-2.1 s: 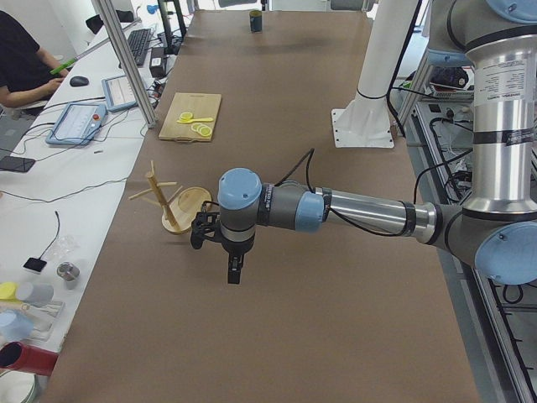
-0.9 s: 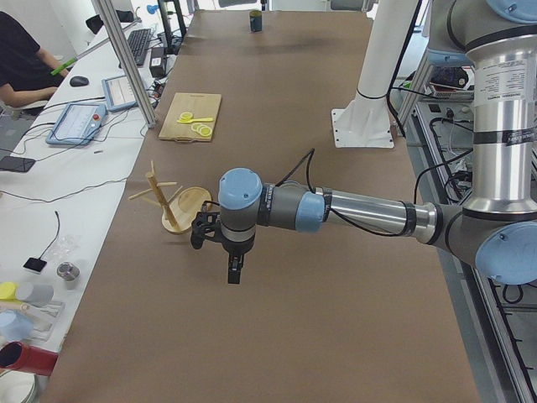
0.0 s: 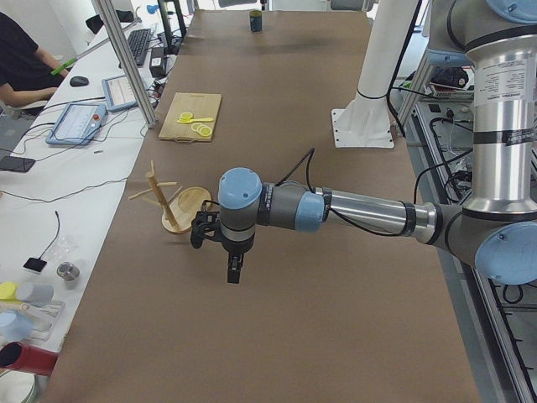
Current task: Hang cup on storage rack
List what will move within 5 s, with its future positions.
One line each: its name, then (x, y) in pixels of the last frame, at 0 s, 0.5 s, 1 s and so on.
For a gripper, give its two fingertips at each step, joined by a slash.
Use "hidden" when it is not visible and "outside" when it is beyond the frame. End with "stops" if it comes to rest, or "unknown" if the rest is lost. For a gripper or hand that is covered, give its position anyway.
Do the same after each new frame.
robot's left gripper: (234, 279)/(239, 249) (232, 277)/(237, 247) (231, 278)/(237, 248) (231, 279)/(236, 250) (230, 280)/(235, 251) (227, 277)/(233, 248) (223, 272)/(230, 243) (219, 266)/(227, 237) stops
robot's right gripper: (263, 13)/(264, 6) (262, 13)/(264, 6) (263, 13)/(264, 6) (263, 13)/(264, 6) (261, 13)/(263, 6) (259, 13)/(261, 6) (256, 7)/(261, 1) (252, 7)/(257, 1) (252, 9)/(259, 3) (255, 11)/(261, 5) (256, 13)/(263, 7)

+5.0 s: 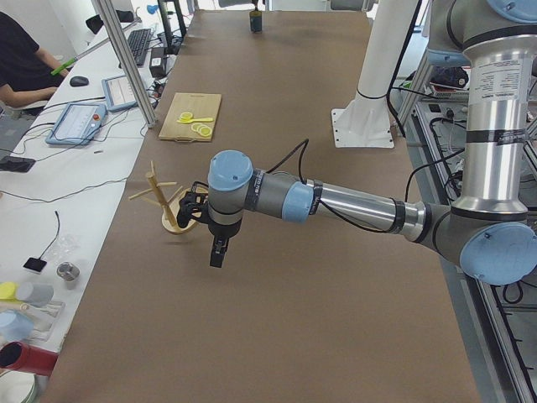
dark blue cup with yellow interior: (256, 21) (256, 21) (256, 21) (253, 17) (251, 13) (233, 5) (227, 23) (235, 61) (244, 86) (252, 106) (255, 113)
robot's left gripper: (217, 264)/(225, 235) (217, 264)/(225, 235) (217, 264)/(225, 235) (217, 264)/(225, 235) (217, 264)/(224, 236) (217, 267)/(225, 238) (218, 270)/(225, 241) (217, 273)/(224, 244) (216, 275)/(223, 246) stops
robot's right gripper: (256, 13)/(263, 7) (256, 16)/(262, 10) (257, 18)/(263, 12) (257, 19)/(262, 14) (256, 14)/(256, 14) outside (218, 8)/(218, 8) (230, 52)/(229, 52) (241, 83)/(241, 82) (247, 99)/(247, 99) (249, 106)/(248, 106)

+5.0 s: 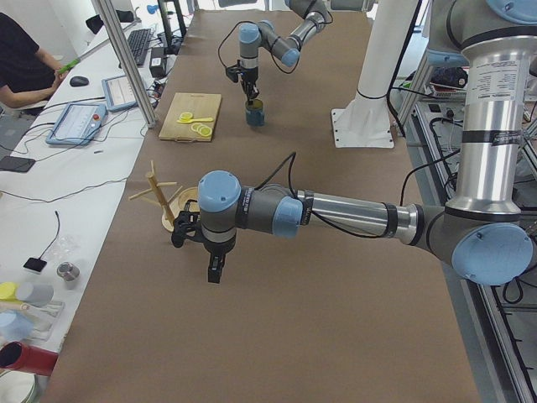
dark blue cup with yellow interior: (255, 113) (255, 114) (254, 116) hidden hidden hidden hidden hidden (254, 117) (253, 116) (244, 109)
robot's left gripper: (216, 278)/(223, 248) (216, 278)/(223, 249) (213, 267)/(220, 238) (213, 204)/(223, 178) (220, 148)/(234, 127) (225, 143)/(241, 128) (241, 133)/(256, 121) (257, 131)/(271, 121) (257, 128)/(271, 119) (255, 126)/(265, 119) (253, 124)/(256, 122)
robot's right gripper: (249, 106)/(248, 106) (249, 109)/(249, 108) (251, 109)/(244, 101) (246, 89)/(241, 83) (236, 66)/(236, 60) (237, 61)/(239, 55) (237, 58)/(239, 52) stops

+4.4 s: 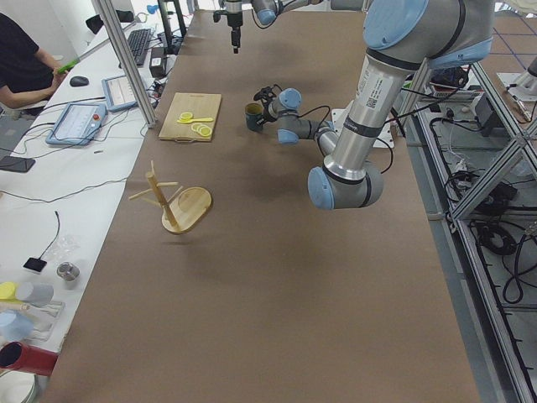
dark blue cup with yellow interior: (254, 117) (245, 110) (237, 103) (226, 105) (215, 109) (204, 114) (191, 117) (179, 120) (168, 125) (158, 132) (154, 138)
robot's left gripper: (255, 126)/(266, 118) (253, 125)/(258, 122) (243, 117)/(245, 114) (226, 105)/(228, 101) (217, 105)/(218, 100) (220, 123)/(220, 118) (217, 125)/(215, 121) (198, 121)/(196, 118) (185, 125)/(182, 122) (175, 131)/(172, 128) (170, 135)/(167, 133)

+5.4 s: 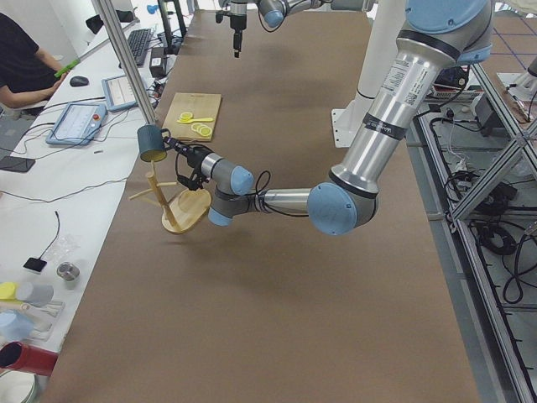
dark blue cup with yellow interior: (152, 143) (153, 149) (154, 154) (155, 160) (155, 166) (155, 170) stops
robot's left gripper: (168, 141)/(165, 139) (169, 146)/(165, 144) (170, 152)/(166, 150) (171, 156)/(167, 155) (171, 160)/(167, 159) (176, 163)/(163, 160) (182, 163)/(165, 160) (200, 158)/(183, 155) (207, 147)/(195, 136) (194, 144)/(192, 119) (171, 176)/(177, 141)
robot's right gripper: (236, 60)/(238, 54) (236, 60)/(237, 54) (236, 60)/(238, 55) (236, 61)/(238, 55) (236, 61)/(238, 56) (236, 61)/(238, 56) (236, 61)/(238, 56) (237, 62)/(239, 56) (234, 52)/(238, 46) (236, 33)/(240, 25) (247, 23)/(249, 15)

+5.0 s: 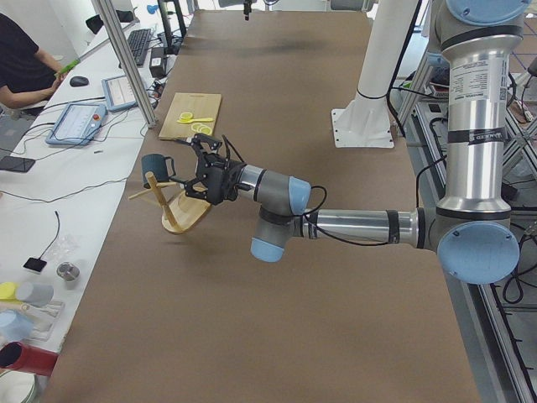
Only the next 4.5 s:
robot's left gripper: (171, 176)/(177, 141) (146, 242)/(151, 205) (150, 297)/(156, 262) (167, 293)/(175, 261) (200, 279)/(208, 250) (225, 280)/(232, 251) (234, 281)/(243, 252) (240, 291)/(247, 261) stops
robot's right gripper: (247, 23)/(249, 15) (253, 18)/(256, 11) (261, 14)/(264, 8) stops

